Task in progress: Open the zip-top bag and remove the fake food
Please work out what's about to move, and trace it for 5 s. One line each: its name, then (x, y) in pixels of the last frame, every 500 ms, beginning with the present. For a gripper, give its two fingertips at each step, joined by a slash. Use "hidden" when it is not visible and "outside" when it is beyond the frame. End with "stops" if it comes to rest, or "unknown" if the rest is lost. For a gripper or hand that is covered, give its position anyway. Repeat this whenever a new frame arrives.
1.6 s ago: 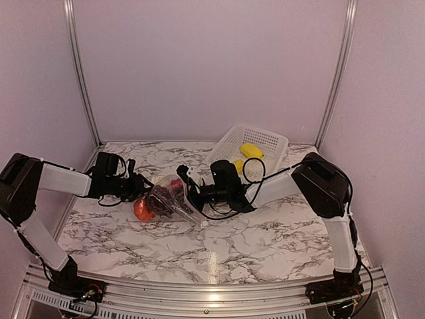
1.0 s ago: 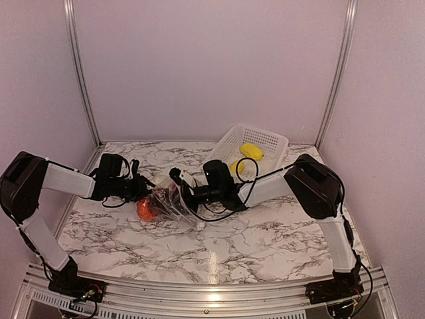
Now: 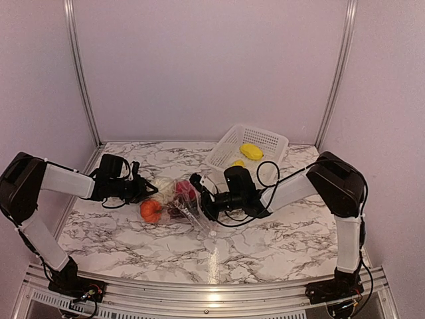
purple grape bunch: (181, 207) (186, 207) (191, 207) (202, 197) (214, 184) (243, 157) (261, 140) (265, 154) (258, 162) stops
red bell pepper: (185, 191) (181, 193) (177, 196) (174, 198) (172, 200) (173, 200) (173, 199) stops
small orange pumpkin: (151, 211) (148, 212) (146, 212) (143, 212) (139, 211) (139, 211) (140, 211) (141, 210) stops
white cauliflower: (163, 189) (159, 191) (156, 192) (153, 192) (151, 191) (151, 191) (151, 191) (152, 190) stops
robot's left gripper: (152, 193)/(156, 190) (147, 195)/(151, 192) (144, 195)/(147, 193) (140, 194)/(143, 192) (140, 194)/(142, 192) (140, 194)/(142, 192) (141, 193)/(143, 191) (142, 193)/(144, 191) stops
robot's right gripper: (188, 208)/(189, 206) (194, 211)/(195, 209) (196, 209)/(197, 208) (209, 200)/(210, 199) (218, 177)/(219, 175) (247, 151)/(248, 150) (265, 133)/(267, 132) (263, 142)/(275, 139) (252, 140)/(264, 136) (222, 193)/(226, 184) (205, 205)/(207, 198)

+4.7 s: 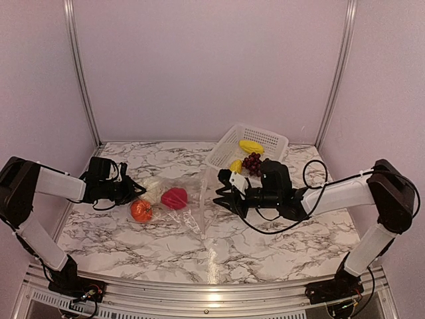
clear zip-top bag: (179, 202) (180, 205) (185, 205) (188, 205) (188, 206) (186, 206) stops
red bell pepper: (174, 198) (178, 198) (186, 202) (190, 205) (191, 207) (191, 208) (194, 210) (206, 211) (220, 210) (237, 191) (243, 153)
small orange pumpkin: (141, 210) (145, 211) (153, 212) (157, 213) (157, 213) (157, 213) (157, 213) (153, 213) (149, 213) (145, 211) (145, 211)
white cauliflower: (153, 189) (157, 190) (167, 190) (172, 191) (174, 192) (174, 192) (174, 192) (169, 193) (163, 194) (159, 192) (159, 191)
robot's left gripper: (143, 193)/(145, 191) (148, 193)/(150, 191) (160, 194)/(163, 193) (163, 195)/(165, 194) (165, 196)/(167, 195) (164, 195)/(166, 194) (164, 195)/(166, 194) (154, 196)/(156, 195) (152, 196)/(154, 194) (147, 194)/(149, 192) (147, 194)/(148, 192)
robot's right gripper: (214, 201)/(217, 193) (198, 205)/(202, 193) (188, 207)/(193, 188) (189, 213)/(190, 199) (189, 217)/(191, 197) (187, 218)/(189, 195) (193, 218)/(195, 198) (208, 226)/(211, 206) (216, 218)/(221, 198) (232, 207)/(239, 188) (238, 154)/(251, 143)

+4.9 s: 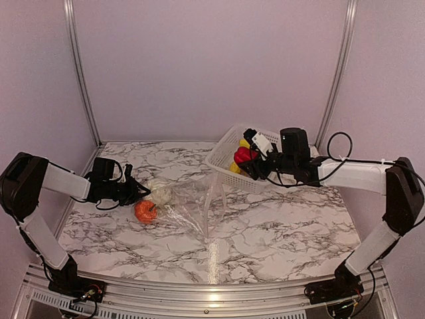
clear zip-top bag: (184, 205) (184, 205) (184, 205) (184, 205) (184, 205) (184, 205) (184, 205) (187, 209) (188, 210) (191, 211) (188, 217)
red bell pepper: (246, 157) (237, 146) (236, 149) (237, 151) stops
small orange pumpkin: (145, 211) (145, 211) (145, 211) (145, 211) (145, 212) (145, 213) (147, 214) (155, 217) (160, 218) stops
white cauliflower: (159, 191) (159, 191) (159, 191) (158, 191) (157, 191) (156, 192) (158, 193) (168, 195) (175, 197) (177, 199) (177, 201)
robot's left gripper: (147, 194)/(148, 192) (147, 194)/(149, 192) (147, 194)/(148, 192) (147, 194)/(148, 192) (146, 195)/(148, 193) (146, 196)/(147, 194) (147, 196)/(149, 195) (158, 199)/(159, 198) (165, 201)/(166, 199) stops
robot's right gripper: (239, 165)/(251, 152) (231, 152)/(245, 142) (232, 151)/(249, 141) (235, 141)/(254, 131) (236, 165)/(248, 159) (222, 194)/(225, 192) (206, 204)/(208, 203) (193, 203)/(197, 201) (182, 210)/(185, 207) (186, 207)/(192, 203) (182, 223)/(186, 217)

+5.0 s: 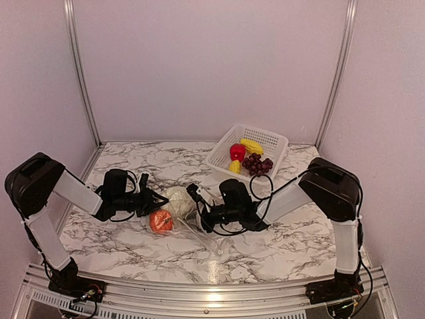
clear zip-top bag: (188, 217) (179, 218) (169, 221) (169, 221) (169, 225) (177, 223) (183, 222) (181, 221) (181, 217) (182, 214) (183, 211)
small orange pumpkin: (161, 221) (151, 223) (136, 231) (138, 232) (148, 238) (161, 234) (168, 230) (169, 227) (188, 224) (211, 199) (234, 173)
white cauliflower: (177, 201) (165, 201) (146, 207) (144, 208) (145, 213) (161, 207) (171, 203) (170, 201) (163, 199) (160, 198) (158, 197)
robot's left gripper: (166, 203)/(168, 202) (151, 203)/(158, 195) (127, 216)/(140, 206) (122, 230)/(131, 222) (137, 231)/(139, 229) (158, 222)/(158, 222) (166, 217)/(166, 217) (164, 215)/(164, 215) (150, 208)/(150, 208) stops
robot's right gripper: (181, 222)/(185, 217) (180, 225)/(184, 218) (179, 227)/(182, 220) (179, 229)/(182, 222) (175, 231)/(177, 225) (172, 231)/(175, 224) (169, 237)/(176, 223) (167, 236)/(174, 223) (186, 231)/(193, 218) (199, 212)/(206, 199) (232, 175)/(241, 167)

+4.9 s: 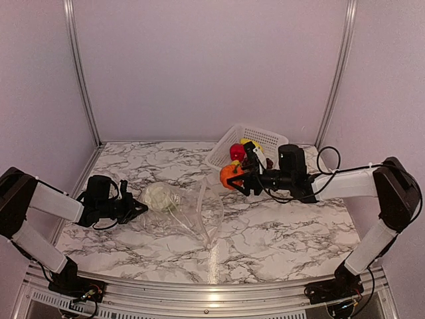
clear zip-top bag: (183, 211) (183, 211) (182, 211) (182, 211) (182, 211) (180, 211) (176, 213) (176, 213) (175, 212) (178, 210) (181, 211)
small orange pumpkin: (232, 177) (251, 148) (247, 153) (258, 145) (264, 148) (267, 152) stops
robot's left gripper: (147, 208)/(147, 208) (146, 208)/(146, 208) (145, 209)/(145, 209) (145, 208)/(145, 208) (145, 208)/(145, 208) (143, 206)/(144, 204) (133, 198)/(143, 190) (130, 189)/(142, 180) (138, 197)/(149, 189) (131, 189)/(144, 180) (146, 193)/(156, 185)
robot's right gripper: (228, 181)/(237, 172) (245, 150)/(256, 147) (241, 156)/(252, 153) (249, 148)/(262, 146) (256, 143)/(272, 141) (252, 144)/(266, 141) (228, 185)/(235, 180) (205, 210)/(209, 207) (190, 211)/(194, 208) (191, 206)/(196, 203) (192, 206)/(197, 203)

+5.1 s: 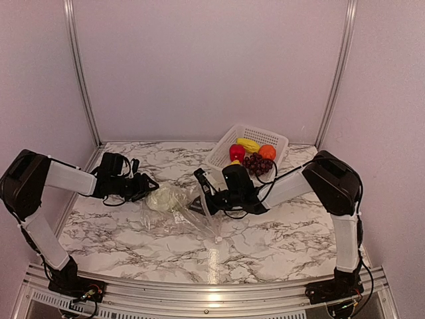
clear zip-top bag: (181, 211) (185, 214) (188, 214) (186, 216) (184, 213) (186, 209) (187, 210) (184, 211) (182, 203) stops
white cauliflower: (161, 198) (169, 204) (172, 205) (171, 206) (172, 205) (175, 202) (181, 204) (192, 209) (217, 188) (238, 153) (245, 157)
robot's left gripper: (150, 193)/(158, 187) (158, 198)/(160, 196) (160, 198)/(160, 198) (160, 199)/(160, 199) (161, 199)/(161, 199) (165, 200)/(165, 200) (163, 199)/(163, 199) (149, 199)/(149, 199) (144, 199)/(144, 199) stops
robot's right gripper: (187, 207)/(192, 203) (182, 209)/(187, 205) (202, 206)/(208, 203) (186, 216)/(189, 212) (178, 208)/(188, 203) (174, 206)/(187, 199) (185, 207)/(188, 205) (200, 211)/(203, 209) (228, 187)/(230, 186) (245, 155)/(248, 154) (246, 161)/(257, 159)

